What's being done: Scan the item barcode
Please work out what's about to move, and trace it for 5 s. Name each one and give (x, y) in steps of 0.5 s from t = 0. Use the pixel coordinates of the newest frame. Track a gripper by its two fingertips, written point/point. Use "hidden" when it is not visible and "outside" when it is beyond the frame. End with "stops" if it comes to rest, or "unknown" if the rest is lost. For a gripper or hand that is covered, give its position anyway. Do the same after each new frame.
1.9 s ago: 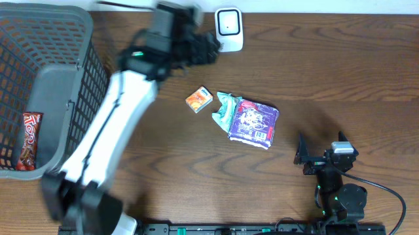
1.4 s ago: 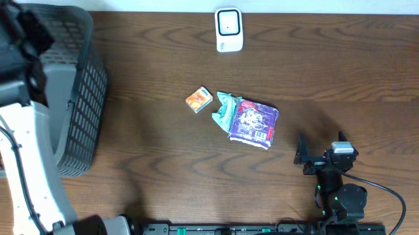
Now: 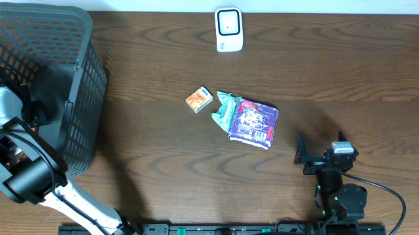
red-brown candy bar: (29, 141) (25, 132) (72, 85) (179, 62) (201, 109) (199, 120) stops
robot's left gripper: (26, 127)/(43, 122) (29, 118)/(30, 118) outside (188, 26)/(189, 26) (214, 86)/(215, 86) (206, 90)/(228, 91) (155, 88)/(189, 85) (127, 140)/(166, 136) (124, 157)/(163, 153) stops
robot's right gripper: (301, 134)/(337, 132) (301, 134)/(337, 132) (301, 134)/(337, 132) (301, 134)/(337, 132) (301, 134)/(337, 132) (301, 134)/(337, 132) (301, 134)/(337, 132) (301, 134)/(337, 132) (301, 134)/(337, 132) (283, 141)/(306, 135) (282, 153)/(288, 138)

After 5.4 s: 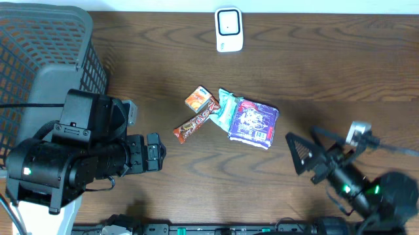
purple and red soft pack: (253, 123) (253, 123) (253, 123) (253, 124) (255, 124) (274, 124) (320, 127) (307, 129) (284, 125) (277, 121) (274, 120)
robot's right gripper: (289, 133)/(310, 128) (276, 119)/(300, 125) (274, 112)/(298, 121) (263, 115)/(281, 120) (264, 122)/(269, 124) (286, 117)/(287, 117) (334, 116)/(334, 116) (315, 119)/(315, 119) (247, 103)/(270, 103) (272, 93)/(305, 95) (291, 102)/(321, 107)

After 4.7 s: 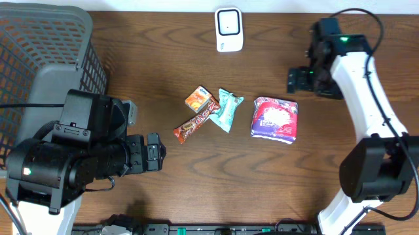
purple and red soft pack: (274, 120) (274, 120) (274, 120) (271, 117) (261, 106) (261, 106) (257, 111) (246, 95) (249, 32) (280, 35) (311, 39)
robot's right gripper: (291, 91)/(324, 96) (288, 108)/(316, 114) (280, 120)/(295, 125) (279, 123)/(280, 123) (267, 113)/(267, 113) (266, 112)/(266, 113) (260, 119)/(260, 119) (254, 92)/(254, 92) (254, 33)/(254, 33) (238, 24)/(238, 24) (251, 22)/(252, 22)

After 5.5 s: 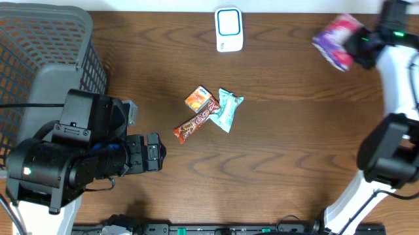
purple and red soft pack: (339, 42) (371, 72) (396, 96) stops
robot's right gripper: (355, 50)/(355, 51) (405, 87)/(406, 87) (416, 62)/outside (347, 59)/(363, 87) (246, 85)/(271, 97) (209, 102)/(235, 104) (211, 112)/(228, 109) (216, 113)/(231, 111) (231, 110)/(246, 109) (226, 113)/(243, 111) (235, 119)/(242, 118)

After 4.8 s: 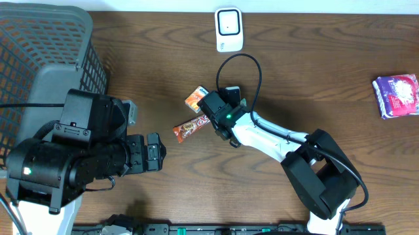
teal wipes packet: (230, 110) hidden (236, 114) (231, 115) (239, 122) (243, 124) (245, 119) (245, 92) (245, 65) (244, 23) (228, 14)
robot's right gripper: (228, 119)/(243, 117) (240, 117)/(241, 117) (238, 111)/(238, 111) (235, 115)/(235, 115) (242, 120)/(242, 120) (259, 129)/(261, 132) (248, 118)/(263, 125) (241, 123)/(243, 124) (242, 63)/(243, 64) (244, 21)/(244, 22) (224, 5)/(225, 5)

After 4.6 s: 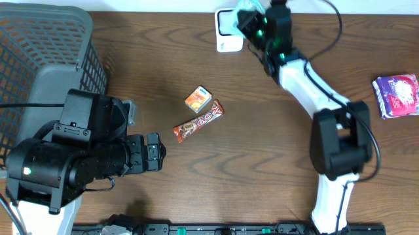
purple and red soft pack: (396, 96) (396, 96) (396, 96) (397, 97) (401, 99) (409, 101) (413, 102) stops
teal wipes packet: (244, 16) (224, 14) (244, 23) (320, 61) (376, 96) (380, 100) stops
robot's right gripper: (240, 11)/(240, 11) (223, 10)/(223, 10) (250, 24)/(250, 24) (346, 68)/(347, 68) (377, 94)/(379, 95) (377, 88)/(405, 105) (353, 40)/(375, 59) (236, 67)/(258, 71) (200, 92)/(220, 104) (189, 112)/(206, 125) (186, 118)/(203, 130)

